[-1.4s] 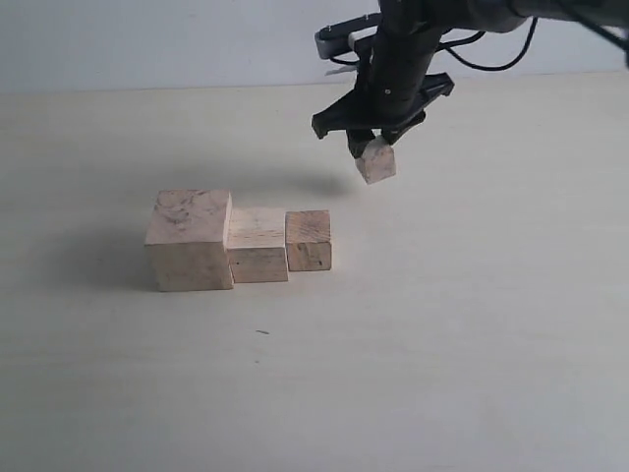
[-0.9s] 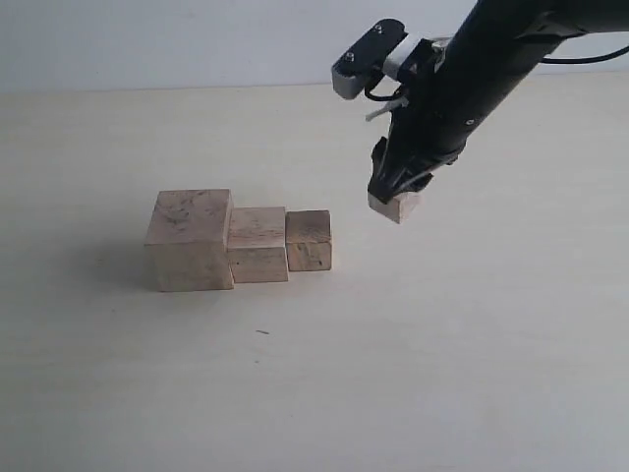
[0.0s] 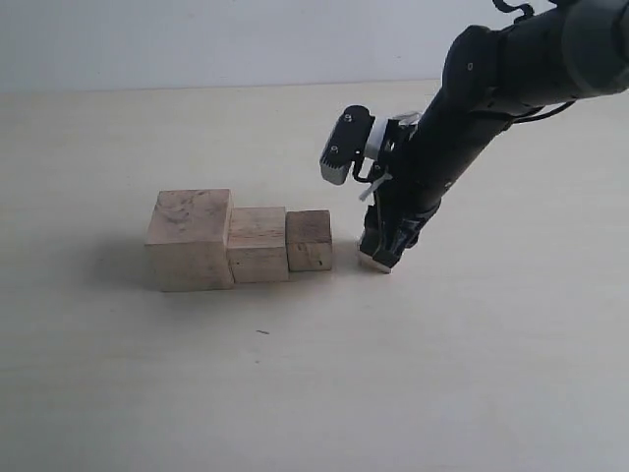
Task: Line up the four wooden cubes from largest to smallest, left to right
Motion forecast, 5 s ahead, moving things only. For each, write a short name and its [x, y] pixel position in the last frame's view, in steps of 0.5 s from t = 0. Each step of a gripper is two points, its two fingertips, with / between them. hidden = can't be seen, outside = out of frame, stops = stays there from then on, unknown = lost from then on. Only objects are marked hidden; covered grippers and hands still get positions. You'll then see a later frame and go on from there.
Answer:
smallest pale wooden cube: [376, 251] [371, 248] [367, 246] [362, 244] [359, 243] [356, 242] [353, 240] [346, 242] stops
robot's right gripper: [367, 252]/[378, 220] [353, 252]/[363, 221] [348, 252]/[364, 209] [388, 208]/[409, 181] [396, 263]/[412, 245] [383, 248]/[400, 231] [376, 239]/[394, 223] [366, 240]/[384, 225] [373, 228]/[391, 210] [381, 124]/[382, 124] [342, 34]/[343, 34]

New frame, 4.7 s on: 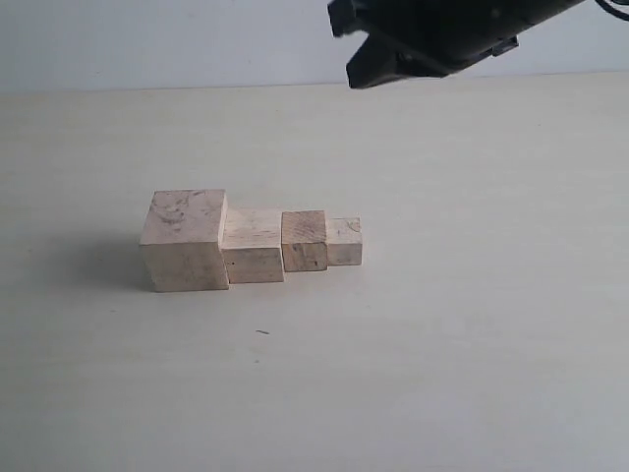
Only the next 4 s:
robot's right gripper: [350, 78]/[350, 78] [387, 17]/[387, 17] outside outside outside outside outside stops

